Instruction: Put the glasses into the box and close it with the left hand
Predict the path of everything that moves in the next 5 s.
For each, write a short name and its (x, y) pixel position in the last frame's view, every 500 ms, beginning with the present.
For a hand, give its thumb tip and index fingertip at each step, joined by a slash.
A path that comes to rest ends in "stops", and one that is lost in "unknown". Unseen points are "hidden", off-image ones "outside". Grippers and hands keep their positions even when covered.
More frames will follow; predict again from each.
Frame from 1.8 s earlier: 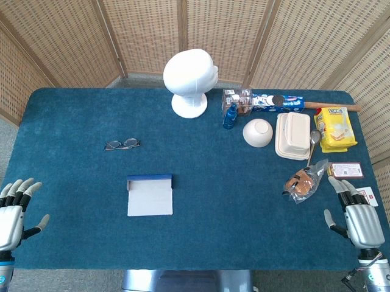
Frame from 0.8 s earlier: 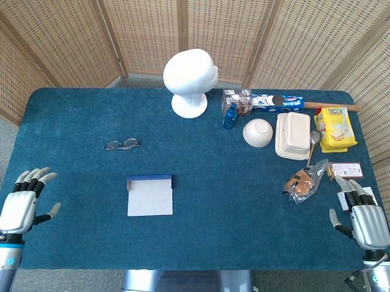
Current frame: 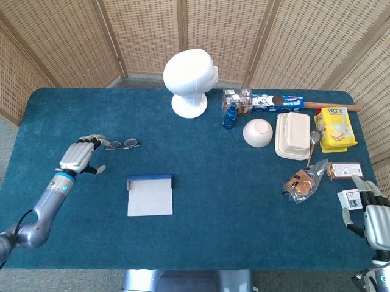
dark-framed glasses: (122, 144) (122, 144) (122, 144) (122, 144) (122, 144) (121, 145) (119, 147) (120, 147) (121, 149) (123, 151) (120, 152)
left hand: (104, 167)/(110, 145) (113, 160)/(117, 140) (120, 154)/(123, 136) (122, 152)/(124, 138) (122, 150)/(124, 142) (120, 151)/(121, 145) (118, 150)/(119, 146) (120, 149)/(122, 143) (122, 151)/(123, 147) (122, 151)/(122, 148) (118, 152)/(118, 149)
right hand: (346, 209)/(354, 176) (354, 211)/(365, 178) (362, 213)/(376, 180) (368, 215)/(382, 182) (372, 217)/(388, 185) (375, 218)/(389, 186) (380, 220)/(389, 188) (383, 222)/(389, 190) (387, 224)/(389, 192) (388, 224)/(389, 192) (384, 221)/(389, 189)

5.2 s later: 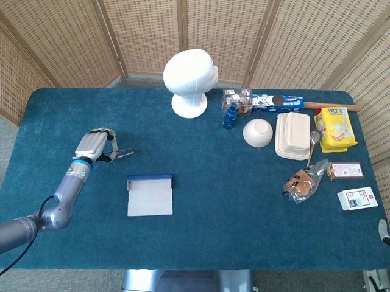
dark-framed glasses: (118, 153) (124, 165) (134, 175) (147, 183) (153, 187) (154, 187) (153, 186) stops
left hand: (116, 152)/(116, 150) (122, 164)/(122, 161) (132, 174)/(133, 171) (143, 182)/(144, 180) (151, 186)/(152, 183) (152, 186)/(153, 183) (151, 185)/(152, 182) (147, 184)/(148, 181) (148, 184)/(151, 177) (148, 185)/(155, 168) (142, 181)/(147, 159)

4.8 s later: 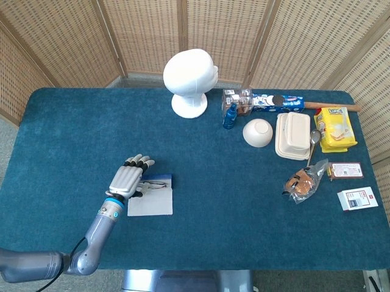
left hand: (147, 184)/(154, 162) (133, 177)/(138, 154) (133, 181)/(138, 158) (139, 182)/(145, 159) (143, 184)/(152, 165) (147, 185)/(156, 165) (148, 184)/(156, 160) (149, 184)/(156, 161) (151, 188)/(158, 164) (155, 195)/(165, 172) (155, 201)/(167, 178)

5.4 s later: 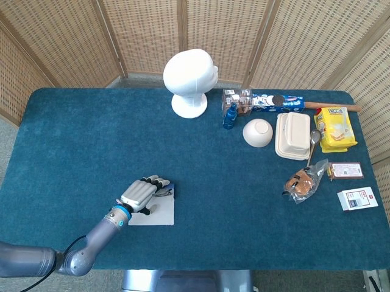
dark-framed glasses: (155, 192) (155, 197) (153, 203) (154, 206) (156, 212) (157, 218) (158, 225) (158, 230) (159, 234) (158, 237) (157, 238)
blue folding glasses box: (152, 204) (151, 209) (149, 215) (150, 218) (151, 224) (152, 230) (153, 238) (153, 243) (154, 247) (153, 249) (153, 251)
left hand: (155, 206)/(169, 182) (155, 210)/(170, 188) (152, 216)/(167, 193) (153, 220)/(167, 197) (154, 225)/(169, 203) (155, 232)/(171, 209) (155, 239)/(171, 217) (155, 244)/(172, 222) (155, 249)/(173, 227) (154, 252)/(172, 229) (153, 251)/(171, 227)

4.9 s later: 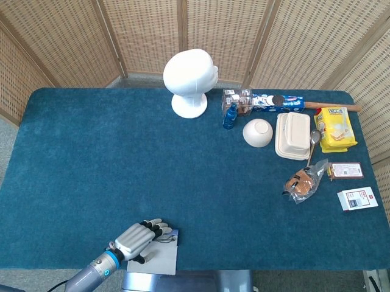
left hand: (154, 253)/(171, 230) (151, 240)/(168, 214) (148, 244)/(167, 217) (140, 257)/(161, 232) (132, 269)/(152, 244) (130, 274)/(149, 250) (133, 275)/(152, 253) (137, 275)/(156, 253) (140, 273)/(158, 251) (141, 269)/(160, 246) (140, 266)/(157, 237)
right hand: outside outside outside (371, 225)/(388, 190) (363, 224)/(376, 188) (359, 224)/(371, 189) (363, 227)/(376, 192) (368, 230)/(381, 195) (376, 233)/(389, 198) (379, 234)/(389, 198) (383, 235)/(389, 200)

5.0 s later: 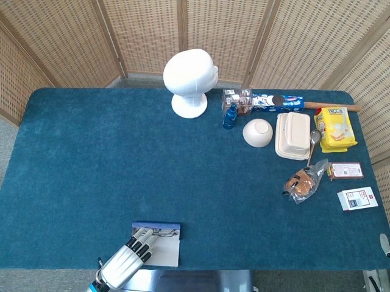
blue folding glasses box: (155, 244) (155, 242) (155, 239) (156, 237) (156, 235) (156, 233) (155, 230) (154, 229) (154, 229) (155, 228) (161, 223)
left hand: (140, 266)/(157, 237) (140, 261)/(155, 234) (140, 255)/(152, 232) (140, 249)/(149, 232) (140, 239)/(146, 231) (142, 230)/(147, 225) (142, 223)/(149, 210) (139, 221)/(149, 195) (135, 231)/(146, 204) (134, 235)/(148, 208) (148, 225)/(160, 198)

